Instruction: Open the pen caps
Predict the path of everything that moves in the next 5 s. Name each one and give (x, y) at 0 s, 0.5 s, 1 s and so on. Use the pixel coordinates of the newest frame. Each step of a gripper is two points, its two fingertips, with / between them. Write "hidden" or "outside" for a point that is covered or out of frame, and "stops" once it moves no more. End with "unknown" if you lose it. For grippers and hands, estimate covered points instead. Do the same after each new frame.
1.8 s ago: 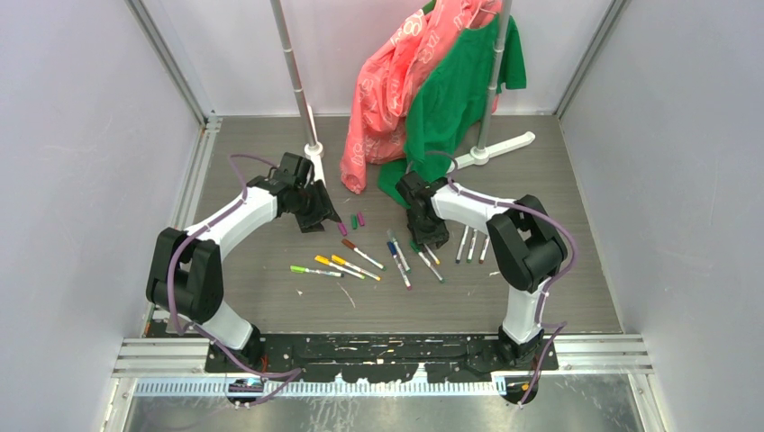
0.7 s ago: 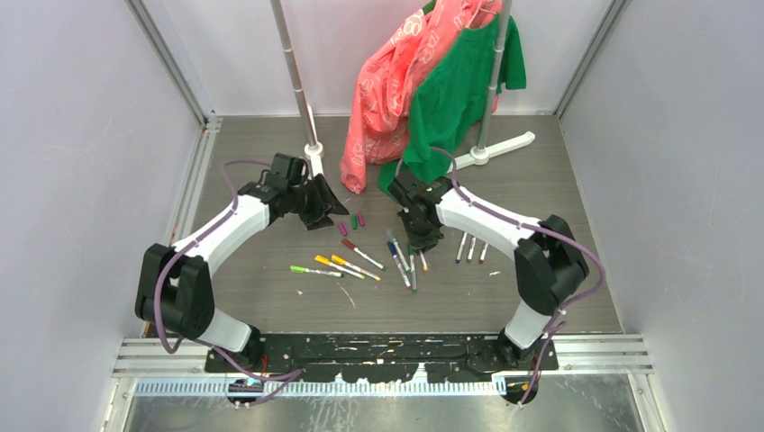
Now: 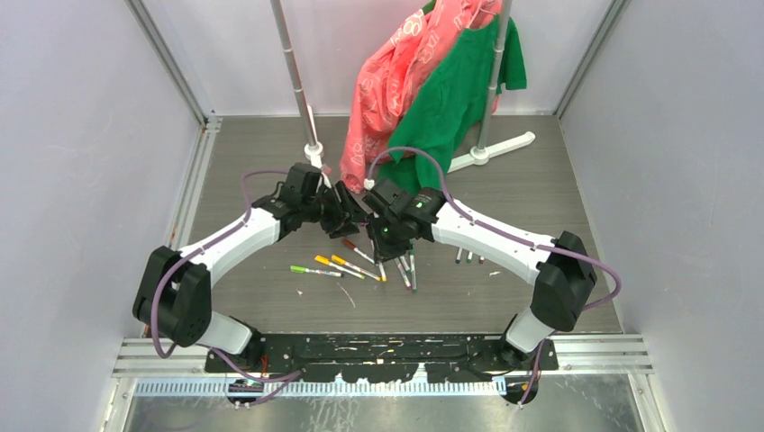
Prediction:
white marker with orange end: (378, 263) (370, 260) (368, 259) (366, 258) (375, 271) (400, 276) (426, 263) (448, 251) (460, 248) stops
black cap: hidden hidden hidden hidden (344, 205) (341, 205) (336, 213) (332, 226) stops
robot's left gripper: (359, 229)/(371, 219) (360, 232)/(370, 223) (364, 230)/(366, 228) (364, 230)/(365, 228) (358, 231)/(360, 229) (342, 199)/(343, 197) (325, 230)/(327, 229) (326, 237)/(328, 235) (325, 234)/(334, 229) (321, 230)/(333, 224) (316, 232)/(329, 224)
robot's right gripper: (378, 259)/(381, 259) (368, 257)/(371, 256) (363, 254)/(366, 254) (360, 256)/(365, 254) (362, 259)/(364, 259) (395, 281)/(398, 280) (439, 249)/(442, 249) (456, 246)/(458, 247) (455, 247)/(463, 248) (450, 238)/(463, 240) (416, 253)/(430, 251)

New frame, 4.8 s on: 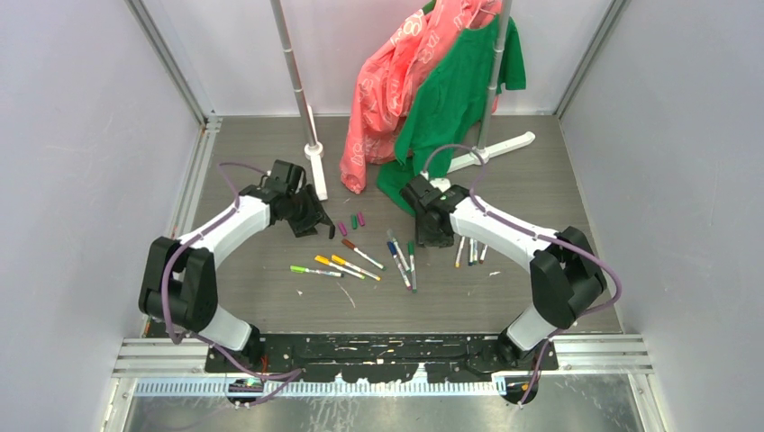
white marker with green end: (413, 266) (413, 266) (413, 266) (413, 266) (406, 262) (373, 256) (352, 255) (347, 253) stops
green cap: (411, 247) hidden hidden hidden hidden hidden (345, 236) (340, 233) hidden hidden hidden
robot's left gripper: (317, 231)/(330, 222) (314, 234)/(328, 226) (314, 236)/(327, 228) (315, 236)/(328, 228) (330, 232)/(341, 223) (341, 231)/(351, 220) (344, 230)/(353, 220) (344, 233)/(354, 222) (347, 231)/(349, 229) stops
robot's right gripper: (426, 245)/(440, 245) (409, 269)/(423, 267) (411, 276)/(423, 274) (413, 276)/(415, 276) (405, 265)/(408, 265) (374, 264)/(376, 263) (355, 266)/(358, 265) (347, 261)/(349, 260) (348, 261)/(350, 260) (346, 262)/(350, 261) (342, 260)/(349, 258)

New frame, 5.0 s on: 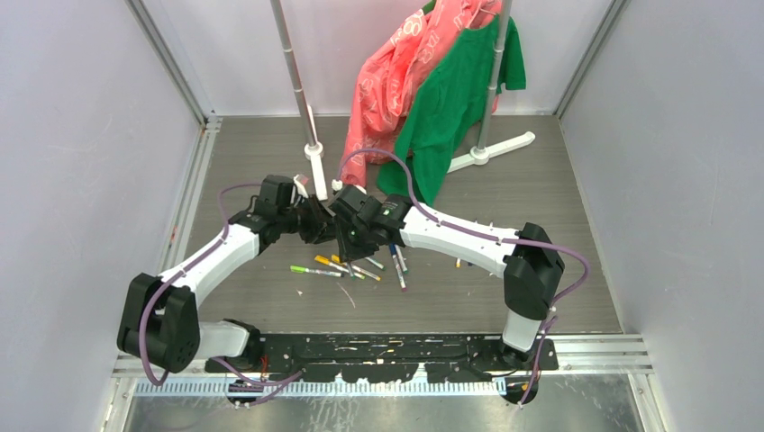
white marker with green end: (346, 253) (356, 264) (367, 274) (377, 285) (414, 269) (445, 256) (456, 253) stops
green cap: hidden hidden hidden (323, 227) (314, 241) (316, 239) (322, 233) (325, 230) stops
robot's left gripper: (344, 233)/(347, 231) (341, 235)/(344, 233) (339, 240)/(341, 236) (325, 224)/(326, 220) (314, 235)/(317, 232) (316, 240)/(320, 237) (322, 232)/(325, 230) (323, 231)/(330, 227) (313, 238)/(326, 229) (301, 240)/(318, 229) (300, 238)/(319, 229)
robot's right gripper: (342, 260)/(349, 258) (343, 260)/(346, 259) (346, 265)/(349, 264) (376, 287)/(379, 286) (411, 267)/(414, 266) (447, 255)/(451, 256) (454, 256)/(457, 257) (452, 252)/(462, 253) (453, 241)/(466, 242) (422, 242)/(437, 242) (403, 256)/(417, 253)

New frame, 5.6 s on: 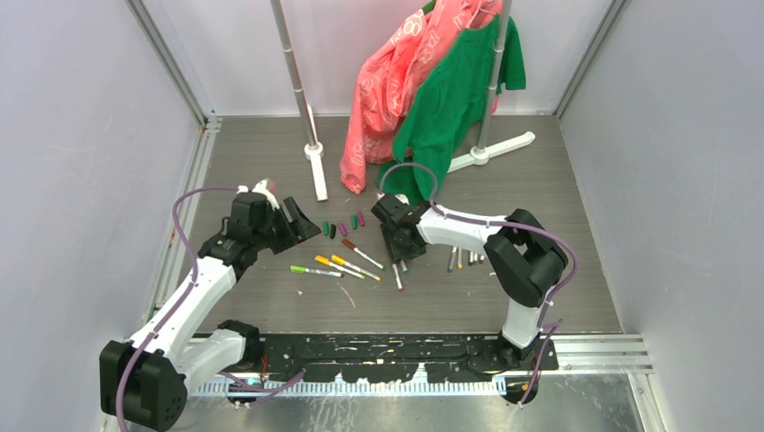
white pen with teal end: (398, 252) (398, 252) (398, 252) (401, 256) (398, 253) (379, 253) (361, 254) (351, 254) stops
robot's left gripper: (300, 238)/(318, 229) (300, 240)/(318, 230) (300, 247)/(318, 237) (301, 250)/(318, 237) (311, 246)/(327, 233) (332, 241)/(349, 229) (340, 237)/(357, 226) (348, 233)/(357, 227) (350, 232)/(353, 230) stops
robot's right gripper: (398, 260)/(411, 256) (396, 260)/(404, 257) (398, 259)/(401, 258) (403, 264)/(407, 263) (399, 258)/(402, 257) (370, 261)/(374, 260) (359, 265)/(363, 264) (350, 261)/(354, 260) stops

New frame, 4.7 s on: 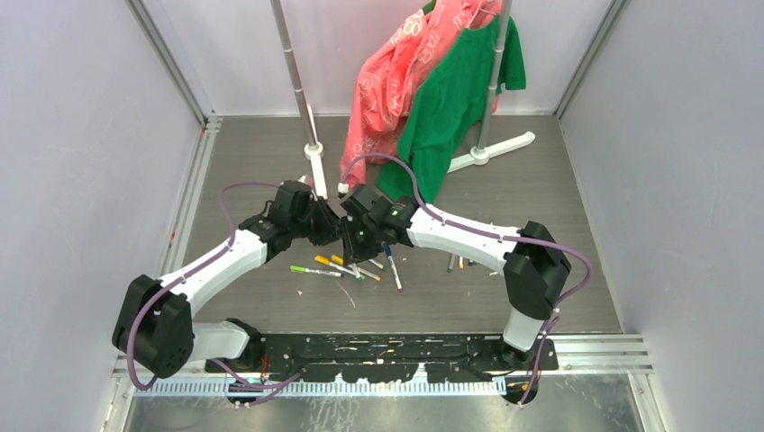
white pen with teal end: (351, 255) (354, 261) (372, 265) (406, 256) (437, 249) (443, 249) (446, 254) stops
clear cap: hidden hidden (338, 228) (326, 235) (316, 240) stops
robot's left gripper: (349, 233)/(352, 231) (344, 233)/(347, 230) (328, 222)/(330, 220) (319, 235)/(322, 233) (315, 238)/(318, 236) (309, 241)/(322, 235) (307, 242)/(321, 234) (299, 232)/(316, 222) (297, 240)/(315, 229) stops
robot's right gripper: (345, 263)/(350, 262) (346, 262)/(349, 261) (370, 277)/(374, 276) (420, 248)/(424, 248) (436, 253)/(440, 254) (442, 254)/(445, 254) (442, 254)/(450, 254) (445, 249)/(456, 249) (402, 260)/(414, 258) (392, 271)/(404, 267) (390, 277)/(400, 274)

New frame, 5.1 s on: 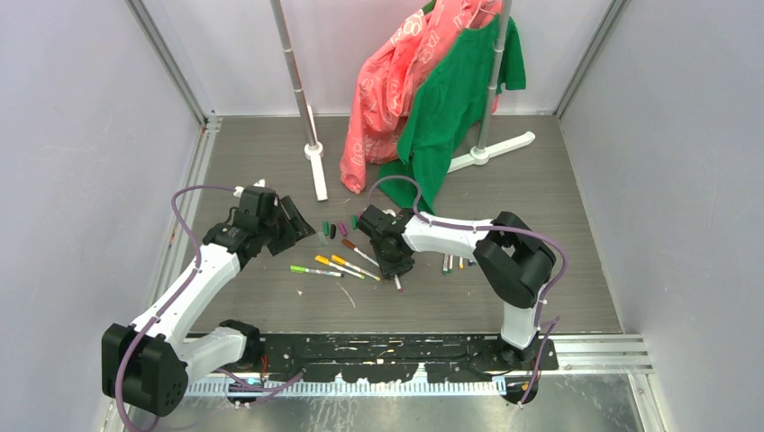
white marker with magenta end: (393, 267) (389, 268) (386, 265) (366, 263) (355, 264) (346, 261) (346, 262) (346, 262) (348, 260) (357, 264) (370, 282)
blue cap: hidden hidden hidden (357, 241) (346, 243) (338, 242) (338, 243) (337, 243) (340, 241) (340, 235) (327, 226)
robot's left gripper: (294, 241)/(312, 230) (295, 241)/(313, 230) (308, 240)/(327, 225) (322, 242)/(339, 226) (333, 246)/(348, 233) (342, 246)/(351, 239) (347, 241)/(350, 239) (347, 241)/(350, 239) (345, 240)/(348, 237) (346, 235)/(349, 232) (327, 223)/(330, 220)
robot's right gripper: (390, 277)/(398, 274) (393, 277)/(394, 277) (392, 271)/(393, 271) (371, 271)/(372, 270) (358, 270)/(358, 270) (349, 269)/(350, 268) (348, 269)/(349, 269) (343, 270)/(348, 269) (345, 271)/(347, 270) (350, 264)/(352, 264) (375, 290)/(378, 289)

